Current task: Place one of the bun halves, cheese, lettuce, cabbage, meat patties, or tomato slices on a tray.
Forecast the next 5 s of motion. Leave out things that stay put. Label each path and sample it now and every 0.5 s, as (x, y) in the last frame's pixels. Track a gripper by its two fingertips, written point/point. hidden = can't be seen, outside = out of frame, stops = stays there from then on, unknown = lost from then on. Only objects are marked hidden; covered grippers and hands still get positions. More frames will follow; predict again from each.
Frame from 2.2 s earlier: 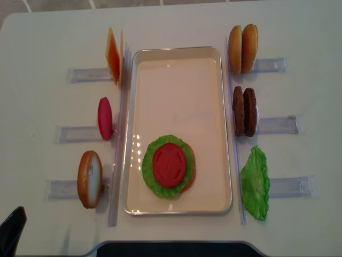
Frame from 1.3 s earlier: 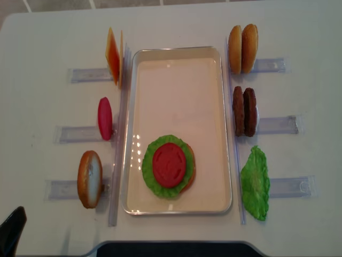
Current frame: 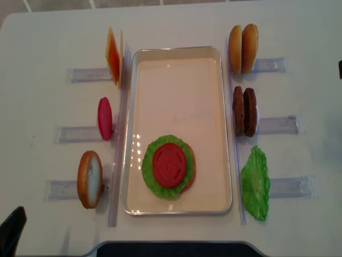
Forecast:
right gripper: outside (336, 72)/(341, 73) (333, 64)/(341, 65) (296, 75)/(311, 76) (258, 86)/(280, 87) (237, 94)/(262, 94) (227, 99)/(252, 99) (222, 102)/(246, 100) (224, 100)/(247, 97) (224, 103)/(247, 101) (224, 109)/(247, 107)

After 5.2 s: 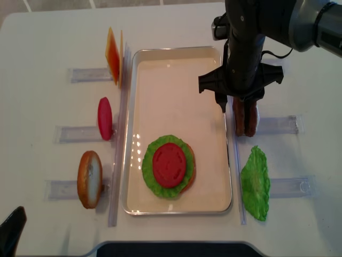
brown meat patty: (239, 111) (239, 111) (238, 111) (240, 110) (239, 101) (228, 85) (209, 95) (179, 132) (172, 137) (165, 142) (164, 147)
right gripper: (223, 112)/(247, 110) (223, 110)/(245, 109) (229, 109)/(244, 108) (236, 106)/(245, 105) (235, 96)/(245, 95) (226, 79)/(236, 78) (207, 88)/(218, 88) (177, 124)/(188, 124) (172, 131)/(182, 132) (168, 137)/(176, 139) (167, 143)/(175, 146)

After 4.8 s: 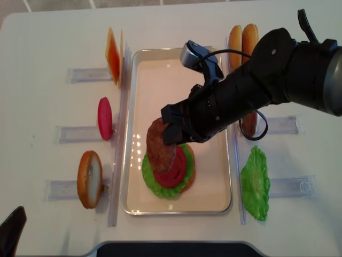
brown meat patty: (161, 145) (163, 149) (163, 152) (164, 153) (164, 153) (165, 153) (168, 153) (171, 155) stops
right gripper: (165, 141)/(173, 143) (167, 145)/(174, 148) (166, 148)/(173, 150) (166, 147)/(173, 150) (166, 147)/(174, 150) (167, 146)/(174, 149) (168, 147)/(179, 152) (172, 147)/(188, 150) (180, 129)/(200, 130) (196, 100)/(219, 98) (232, 81)/(256, 77)

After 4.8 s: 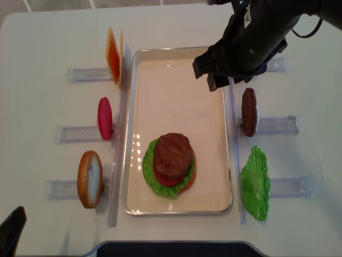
right gripper: (211, 89)/(235, 82) (264, 70)/(288, 68) (294, 61)/(319, 61) (316, 62)/(337, 63) (335, 78)/(341, 79) outside outside outside outside outside outside

